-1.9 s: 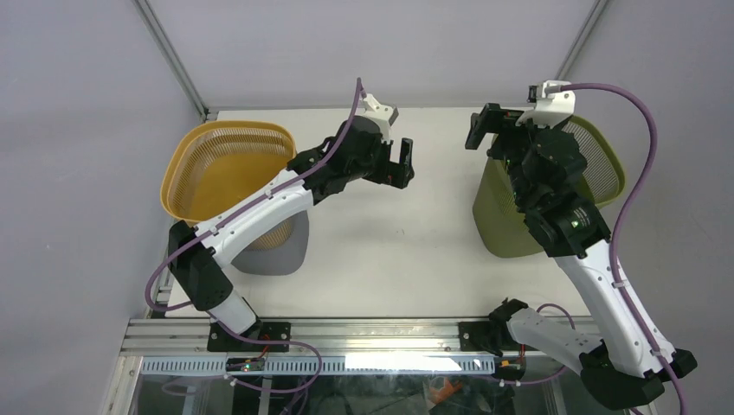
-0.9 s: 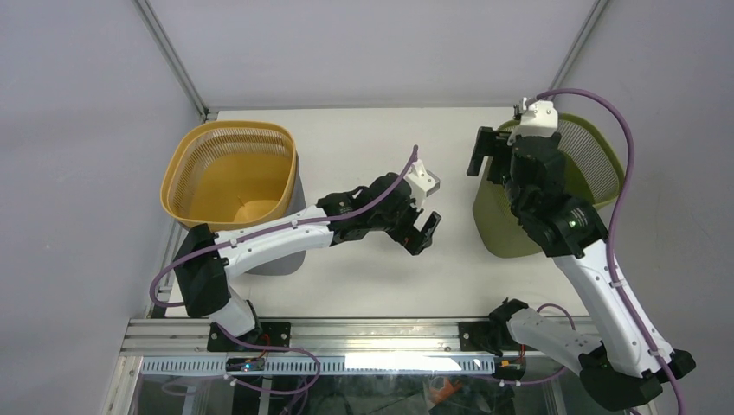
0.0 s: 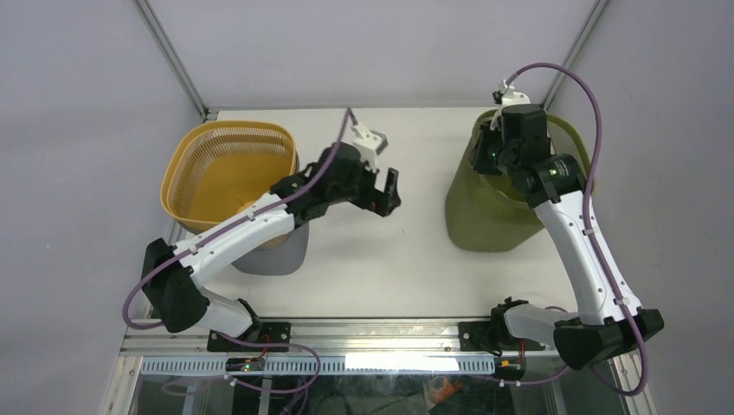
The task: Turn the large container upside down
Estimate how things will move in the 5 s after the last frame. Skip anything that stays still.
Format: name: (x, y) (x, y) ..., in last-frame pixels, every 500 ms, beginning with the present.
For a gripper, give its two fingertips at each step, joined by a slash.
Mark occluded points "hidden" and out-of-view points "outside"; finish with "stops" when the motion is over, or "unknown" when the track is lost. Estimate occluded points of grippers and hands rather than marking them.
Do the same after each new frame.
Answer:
green basket: (516, 182) (385, 151) (396, 174) (407, 190) (414, 196) (414, 196) (414, 196) (414, 196) (414, 196) (414, 196) (422, 199)
robot's left gripper: (370, 188)/(400, 202) (351, 137)/(383, 147) (356, 143)/(386, 151) (365, 154)/(395, 161) (353, 155)/(384, 159) (347, 162)/(378, 162) (352, 161)/(381, 161) (359, 155)/(392, 161) (387, 140)/(425, 149) (350, 149)/(384, 145) (362, 157)/(391, 152)
robot's right gripper: (470, 157)/(471, 157) (406, 114)/(406, 114) (432, 143)/(432, 143) (454, 173)/(474, 185) (472, 179)/(487, 185) stops

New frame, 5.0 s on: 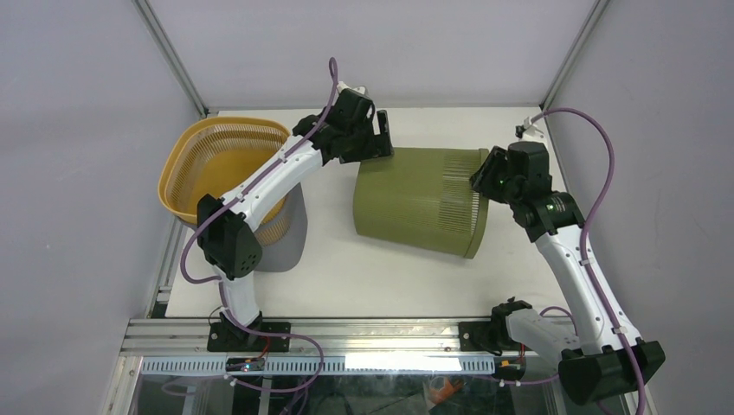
green basket: (422, 199) (425, 190) (428, 182) (423, 180) (425, 185) (425, 186) (425, 186) (488, 143) (522, 119) stops
robot's left gripper: (364, 158)/(392, 153) (375, 138)/(404, 131) (393, 122)/(420, 115) (449, 128)/(474, 127) (461, 142)/(485, 143) (382, 95)/(412, 101) (306, 80)/(345, 80) (302, 88)/(342, 85) (299, 103)/(341, 106) (266, 148)/(306, 151) (287, 166)/(290, 167)
robot's right gripper: (473, 177)/(485, 182) (477, 177)/(494, 185) (479, 175)/(502, 192) (492, 195)/(515, 217) (496, 192)/(525, 212) (453, 141)/(481, 135) (332, 220)/(349, 195) (413, 149)/(447, 141) (402, 154)/(435, 148) (400, 181)/(431, 179) (394, 183)/(424, 181)

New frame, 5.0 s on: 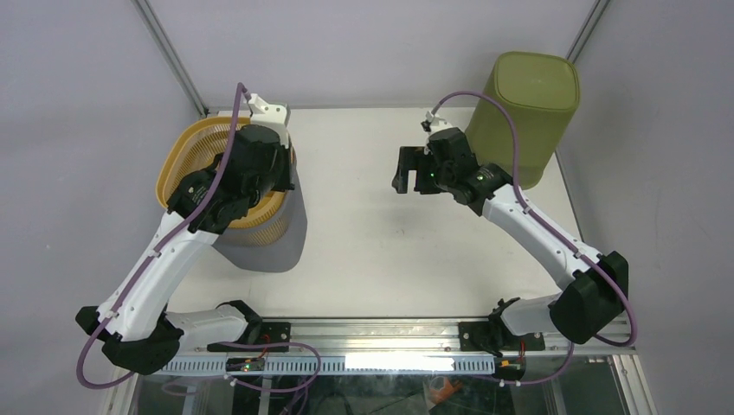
orange basket: (229, 181) (272, 163) (322, 147) (338, 149) (344, 137) (349, 112) (341, 83) (339, 68) (347, 67) (348, 66) (345, 60)
gray basket: (242, 202) (285, 187) (337, 173) (352, 175) (356, 174) (362, 167) (364, 165) (360, 166) (354, 181) (388, 178) (424, 171)
robot's left gripper: (288, 166)/(290, 167) (325, 147)/(326, 147) (365, 126)/(366, 127) (380, 127)/(381, 127) (390, 120)/(391, 120) (395, 95)/(396, 95) (370, 72)/(371, 73) (332, 31)/(334, 32) (337, 38)/(339, 38) (343, 36)/(344, 36) (337, 24)/(339, 25)
robot's right gripper: (394, 183)/(424, 181) (379, 156)/(403, 162) (380, 143)/(392, 150) (373, 143)/(384, 151) (383, 147)/(391, 155) (399, 158)/(407, 166) (402, 155)/(412, 165) (392, 153)/(404, 162) (414, 166)/(414, 166) (453, 154)/(453, 154) (490, 150)/(490, 150)

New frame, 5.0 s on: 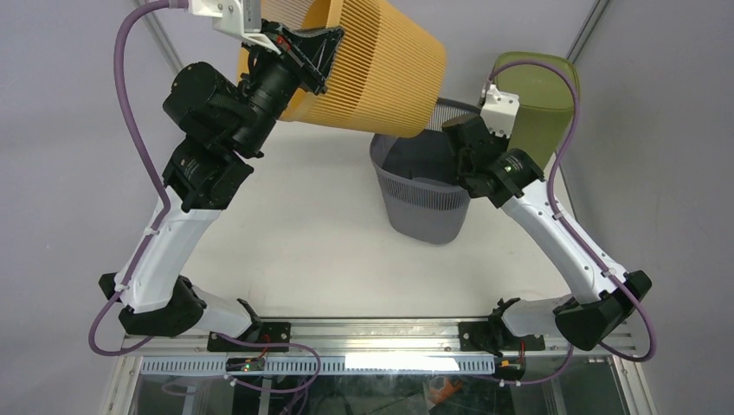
orange basket: (345, 60) (326, 65) (303, 93) (328, 124) (340, 140) (334, 161) (326, 165) stops
gray basket: (427, 171) (461, 174) (461, 174) (463, 175) (463, 175) (463, 175) (466, 175) (489, 187) (497, 190) (498, 190) (517, 185)
robot's left gripper: (337, 25)/(338, 26) (314, 28)/(316, 29) (266, 41)/(267, 40) (300, 69)/(300, 69) (297, 90)/(297, 89) (295, 116)/(295, 115) (286, 124)/(286, 123) (286, 125)/(286, 124) stops
robot's right gripper: (492, 151)/(492, 151) (512, 160)/(547, 168) (506, 125)/(551, 136) (479, 136)/(522, 142) (461, 138)/(501, 142) (454, 148)/(494, 149) (421, 188)/(435, 181) (439, 178)/(469, 174) (371, 140)/(410, 133) (369, 180)/(403, 185) (378, 168)/(404, 180)

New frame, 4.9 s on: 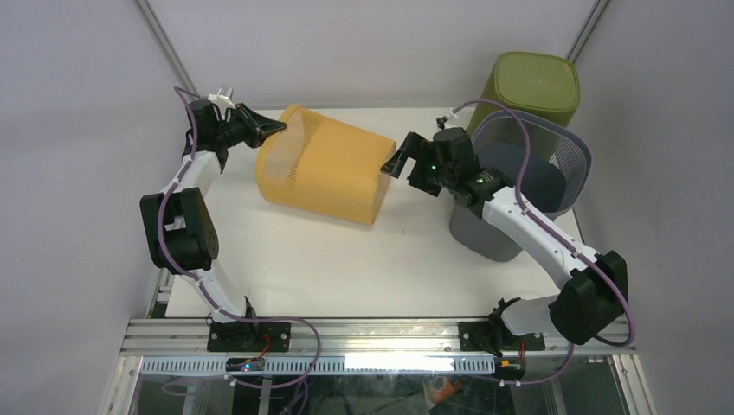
orange basket: (326, 165) (326, 163) (322, 162) (329, 159) (367, 164) (367, 187) (362, 193) stops
gray basket: (517, 185) (517, 185) (517, 185) (517, 185) (517, 185) (517, 185) (517, 185) (517, 185) (540, 199) stops
robot's left gripper: (283, 128)/(284, 127) (264, 133)/(282, 116) (262, 134)/(278, 123) (266, 131)/(284, 121) (312, 129)/(331, 120) (331, 152)/(353, 143) (310, 125)/(339, 119) (306, 79)/(337, 75) (390, 175)/(405, 202) (397, 202)/(404, 233) (402, 162)/(416, 195)
robot's right gripper: (383, 168)/(409, 181) (365, 164)/(389, 176) (357, 160)/(379, 172) (349, 157)/(370, 166) (365, 123)/(386, 127) (350, 129)/(373, 132) (377, 114)/(410, 112) (475, 172)/(520, 174) (476, 195)/(495, 192) (484, 177)/(485, 177) (487, 171)/(488, 171)

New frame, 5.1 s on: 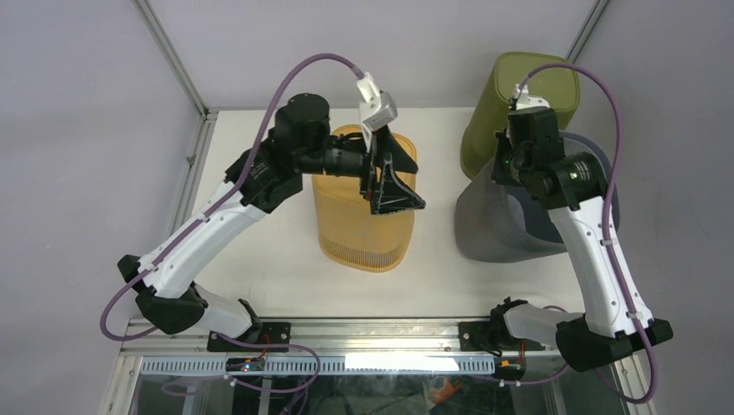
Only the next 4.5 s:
orange basket: (365, 197) (359, 191) (285, 141) (248, 124) stops
gray basket: (537, 198) (547, 199) (534, 197) (444, 187) (352, 204) (350, 207) (351, 206) (353, 205) (358, 199) (359, 181)
robot's left gripper: (419, 168)/(427, 202) (432, 214)/(446, 235) (341, 140)/(367, 142) (331, 119)/(359, 119) (287, 48)/(321, 53) (310, 124)/(340, 119) (288, 147)/(321, 141) (273, 183)/(304, 172) (296, 184)/(320, 170) (303, 145)/(323, 133)
robot's right gripper: (498, 168)/(498, 168) (517, 166)/(517, 166) (516, 168)/(517, 168) (431, 155)/(431, 155) (383, 164)/(383, 164) (397, 171)/(416, 183) (404, 175)/(431, 181) (407, 186)/(420, 188) (416, 184)/(421, 185) (421, 180)/(425, 181)

